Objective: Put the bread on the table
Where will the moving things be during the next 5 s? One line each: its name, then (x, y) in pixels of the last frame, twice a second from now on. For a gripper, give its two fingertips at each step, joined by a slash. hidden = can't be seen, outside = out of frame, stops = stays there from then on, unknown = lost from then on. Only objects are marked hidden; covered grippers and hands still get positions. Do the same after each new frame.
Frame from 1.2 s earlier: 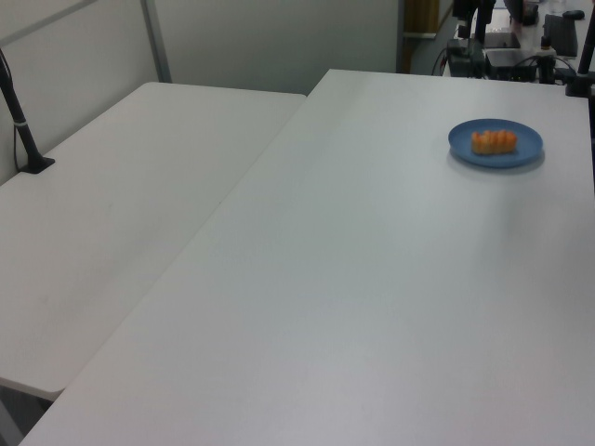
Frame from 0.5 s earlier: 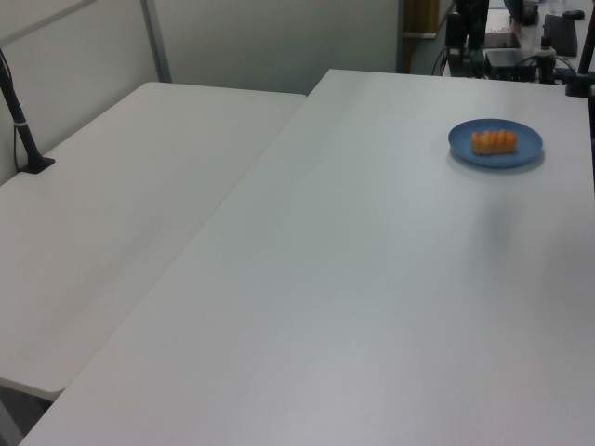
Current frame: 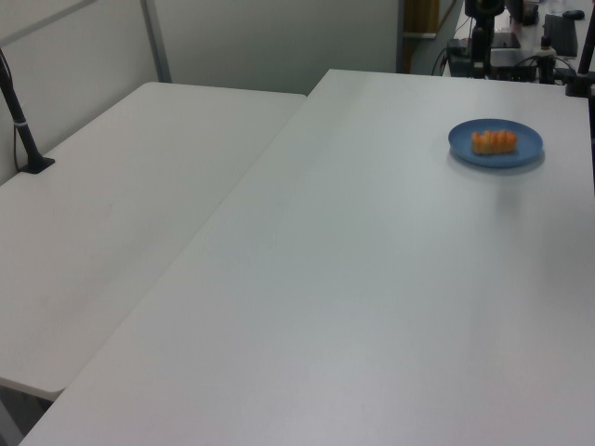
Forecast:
golden bread roll: (494, 142) (494, 142) (494, 142) (494, 142) (494, 142) (493, 142) (491, 140) (491, 135) (488, 101) (481, 66) (468, 49)
gripper: (485, 63)/(479, 79) (498, 81)/(499, 97) (501, 103)/(506, 119) (500, 118)/(505, 136) (498, 126)/(503, 144) (496, 135)/(499, 148) (495, 141)/(495, 144) (495, 136)/(496, 139) (495, 103)/(495, 105) (485, 65)/(485, 67) (476, 47)/(475, 48)

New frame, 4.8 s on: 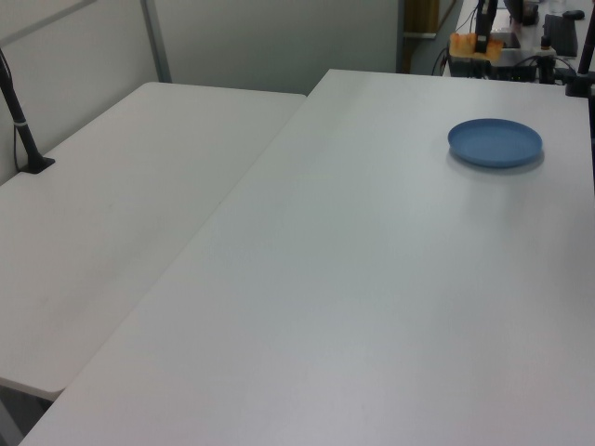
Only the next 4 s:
golden bread roll: (476, 47) (457, 52) (446, 105) (439, 182) (441, 230) (443, 241) stops
gripper: (481, 50)/(480, 51) (462, 57)/(461, 58) (452, 103)/(451, 106) (442, 192)/(442, 195) (447, 234)/(447, 237) (449, 234)/(448, 247) (446, 210)/(444, 236) (443, 157)/(438, 180) (461, 89)/(450, 108)

